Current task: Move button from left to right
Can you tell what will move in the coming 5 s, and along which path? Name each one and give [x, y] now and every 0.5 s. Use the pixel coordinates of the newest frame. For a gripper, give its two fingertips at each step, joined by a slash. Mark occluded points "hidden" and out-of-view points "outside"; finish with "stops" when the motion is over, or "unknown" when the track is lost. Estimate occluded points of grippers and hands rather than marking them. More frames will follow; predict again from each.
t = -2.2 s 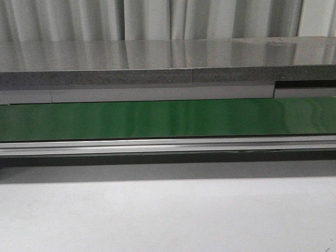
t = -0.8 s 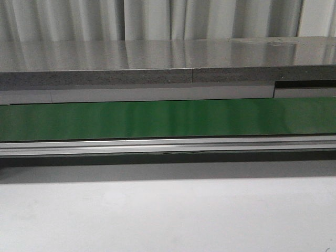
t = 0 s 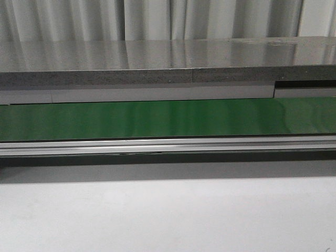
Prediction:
black push button with orange cap: hidden hidden hidden hidden hidden [11, 115] [33, 115] [58, 115] [82, 114] [107, 114] [132, 114]

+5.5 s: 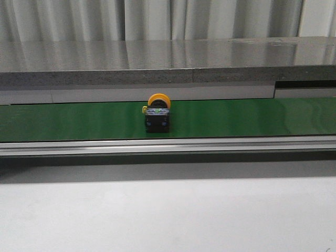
black push button with orange cap: [158, 113] [183, 112] [207, 111] [232, 111] [249, 109] [261, 107] hidden hidden hidden hidden hidden
robot's right gripper: outside outside outside [290, 58]/[330, 63] [250, 97]/[283, 98] [257, 112]/[278, 112] [271, 81]/[291, 81] outside outside outside outside

